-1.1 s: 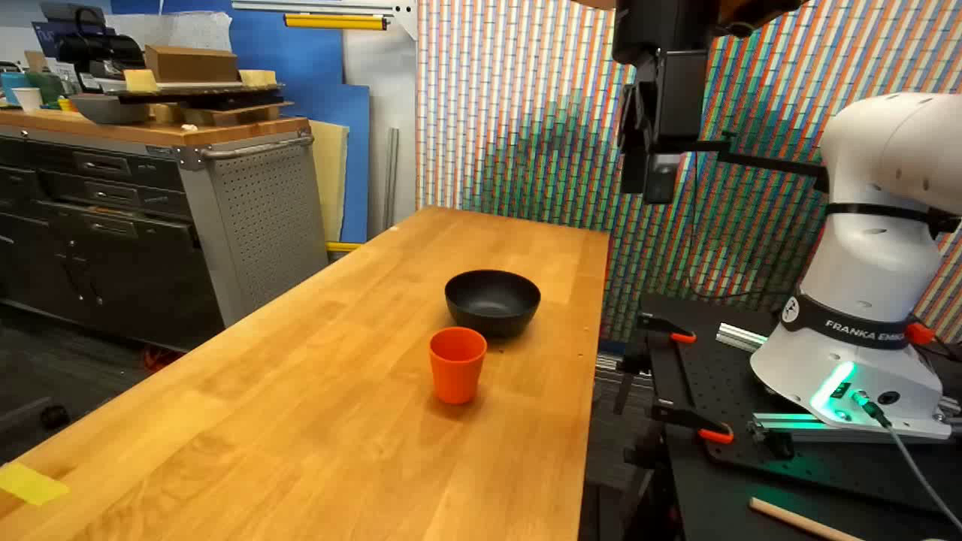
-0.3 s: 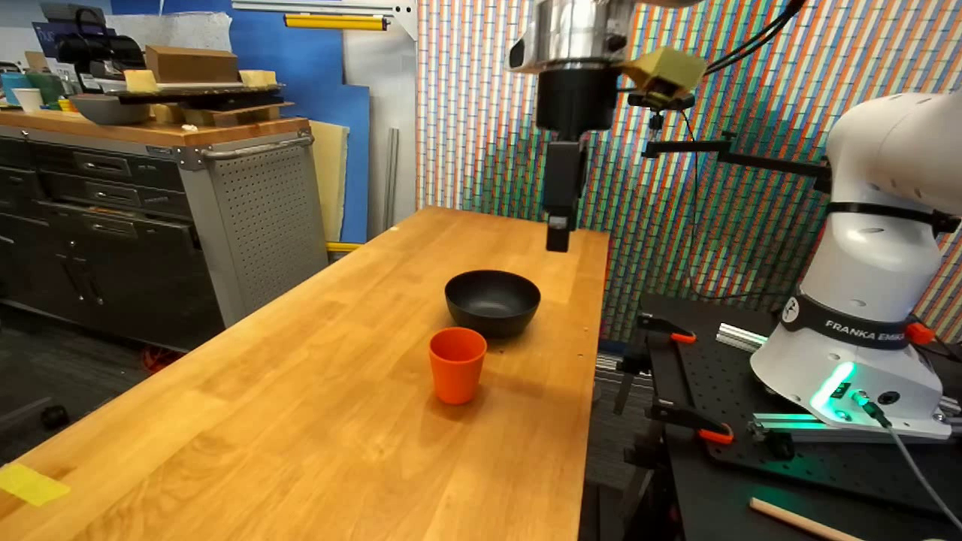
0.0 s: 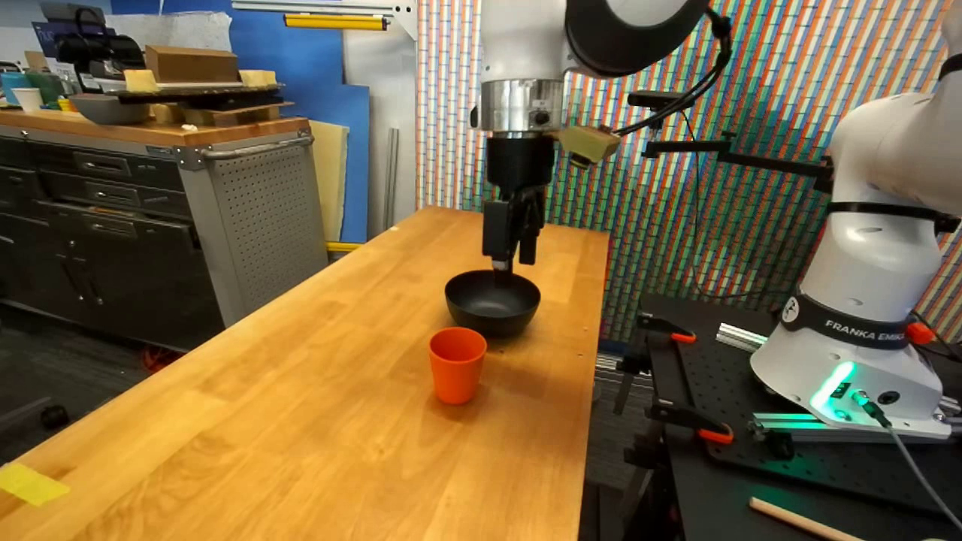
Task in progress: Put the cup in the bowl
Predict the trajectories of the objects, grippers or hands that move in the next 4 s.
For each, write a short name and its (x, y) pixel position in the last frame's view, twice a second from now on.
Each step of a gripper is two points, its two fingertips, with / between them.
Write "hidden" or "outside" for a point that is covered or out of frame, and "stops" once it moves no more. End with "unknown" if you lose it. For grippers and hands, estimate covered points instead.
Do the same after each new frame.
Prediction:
orange cup: (457, 365) (457, 365) (457, 365) (454, 364) (451, 336) (472, 277) (501, 269) (504, 291) (492, 300)
black robot gripper: (502, 284)/(526, 263) (464, 322)/(500, 298) (460, 355)/(493, 328) (460, 357)/(472, 348) (465, 328)/(471, 324) (485, 270)/(491, 266) (515, 262)/(521, 259) (514, 284)/(526, 280) (494, 292)/(518, 284)

